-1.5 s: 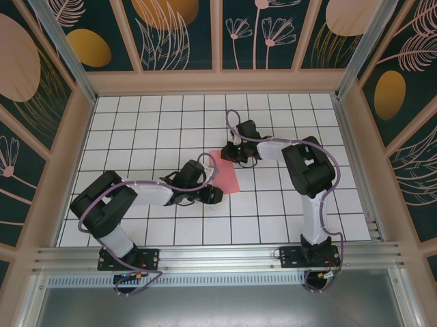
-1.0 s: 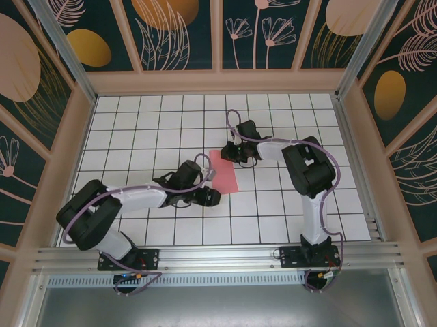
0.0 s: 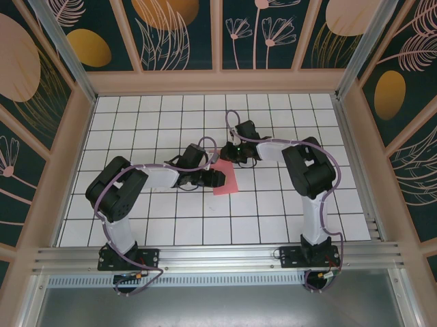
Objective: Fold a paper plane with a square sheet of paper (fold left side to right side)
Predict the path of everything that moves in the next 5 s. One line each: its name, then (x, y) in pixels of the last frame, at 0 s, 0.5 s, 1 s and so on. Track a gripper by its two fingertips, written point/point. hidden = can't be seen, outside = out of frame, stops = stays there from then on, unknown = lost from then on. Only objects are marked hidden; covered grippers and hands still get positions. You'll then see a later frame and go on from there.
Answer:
robot's left gripper: (218, 181)/(225, 182) (218, 181)/(225, 182) (218, 181)/(225, 181) (218, 180)/(225, 180) (219, 170)/(227, 170) (217, 170)/(225, 170) (218, 165)/(227, 165) (215, 157)/(223, 156) (208, 145)/(217, 144) (211, 151)/(218, 150) (217, 151)/(225, 150)
robot's right gripper: (221, 157)/(224, 158) (234, 148)/(237, 149) (232, 184)/(234, 185) (230, 187)/(232, 187) (230, 186)/(232, 186) stops

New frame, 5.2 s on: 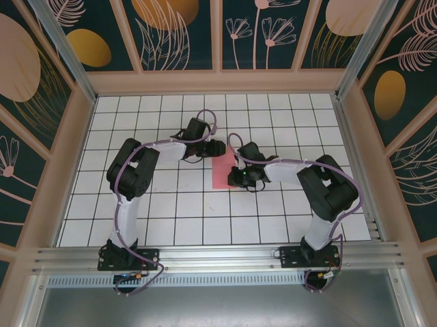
robot's left gripper: (216, 151)/(224, 150) (212, 143)/(220, 141) (200, 131)/(210, 130) (211, 159)/(219, 158) (214, 163)/(221, 162) (213, 163)/(221, 162) (213, 163)/(221, 162) (213, 163)/(221, 162) (213, 163)/(220, 162) (213, 164)/(220, 162) (210, 160)/(219, 159)
robot's right gripper: (231, 183)/(232, 184) (231, 183)/(232, 184) (229, 179)/(235, 179) (237, 164)/(246, 166) (237, 166)/(246, 169) (232, 166)/(242, 169) (232, 155)/(240, 158) (229, 147)/(236, 149) (228, 148)/(233, 150) stops

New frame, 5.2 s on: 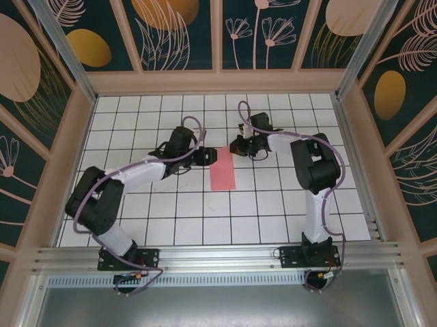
robot's left gripper: (208, 155)/(217, 155) (213, 180)/(223, 183) (223, 179)/(236, 184) (222, 181)/(231, 185) (224, 181)/(228, 183) (228, 181)/(229, 182) (231, 179)/(232, 179) (233, 178)/(234, 178) (230, 176)/(231, 176) (224, 175)/(225, 175) (220, 174)/(220, 174)
robot's right gripper: (229, 151)/(230, 151) (229, 149)/(229, 149) (229, 150)/(229, 150) (229, 150)/(229, 150) (229, 148)/(229, 148) (227, 143)/(232, 146) (253, 145)/(258, 147) (240, 179)/(241, 179) stops

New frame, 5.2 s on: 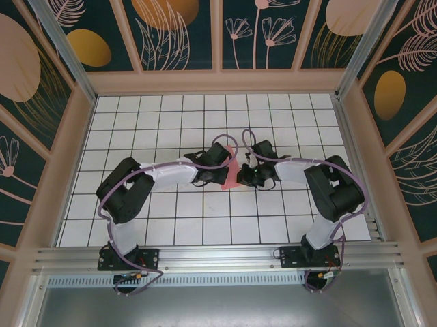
robot's left gripper: (219, 174)/(220, 175) (217, 173)/(218, 173) (217, 172)/(218, 172) (219, 171)/(219, 171) (218, 172)/(219, 172) (218, 172)/(219, 173) (218, 172)/(219, 173) (218, 172)/(219, 173) (218, 172)/(219, 173) (217, 171)/(220, 172) (214, 162)/(222, 164)
robot's right gripper: (238, 181)/(238, 182) (237, 181)/(238, 182) (237, 181)/(238, 182) (236, 181)/(238, 182) (236, 181)/(238, 182) (235, 180)/(238, 181) (232, 162)/(234, 163) (226, 162)/(228, 163) (228, 165)/(230, 166) stops

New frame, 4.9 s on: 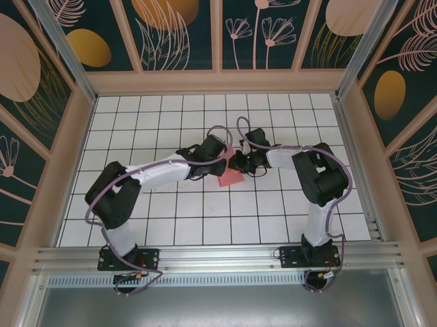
pink folded paper: (226, 165) (227, 165) (229, 165) (228, 166) (227, 166) (227, 165) (227, 165) (228, 164) (236, 155) (231, 162) (231, 162)
robot's left gripper: (213, 163)/(221, 165) (227, 175)/(234, 177) (227, 183)/(234, 184) (226, 185)/(233, 186) (227, 185)/(231, 186) (227, 185)/(231, 186) (227, 185)/(230, 186) (227, 185)/(230, 186) (227, 185)/(230, 186) (220, 178)/(224, 178) (226, 179)/(230, 179)
robot's right gripper: (229, 167)/(232, 168) (229, 167)/(232, 168) (229, 167)/(231, 168) (229, 167)/(231, 168) (233, 160)/(234, 161) (225, 172)/(226, 172) (225, 171)/(225, 171) (226, 168)/(227, 168) (234, 159)/(235, 159) (228, 166)/(230, 166) (228, 166)/(230, 166)

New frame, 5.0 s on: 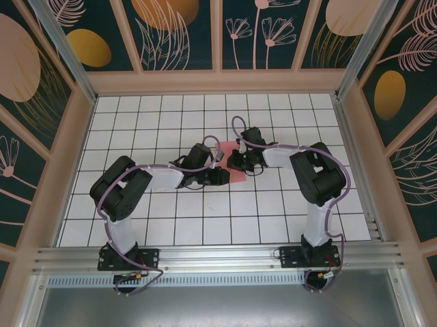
robot's left gripper: (226, 179)/(230, 179) (225, 179)/(229, 179) (224, 179)/(228, 179) (224, 178)/(228, 178) (224, 177)/(228, 178) (224, 177)/(227, 177) (224, 177)/(227, 177) (225, 177)/(227, 177) (225, 176)/(228, 177) (222, 178)/(225, 179) (217, 182)/(220, 183)
robot's right gripper: (228, 166)/(230, 166) (228, 166)/(230, 166) (230, 159)/(231, 159) (230, 164)/(230, 165) (230, 166)/(230, 167) (232, 165)/(233, 165) (240, 160)/(240, 160) (244, 157)/(245, 157) (234, 161)/(234, 162) stops

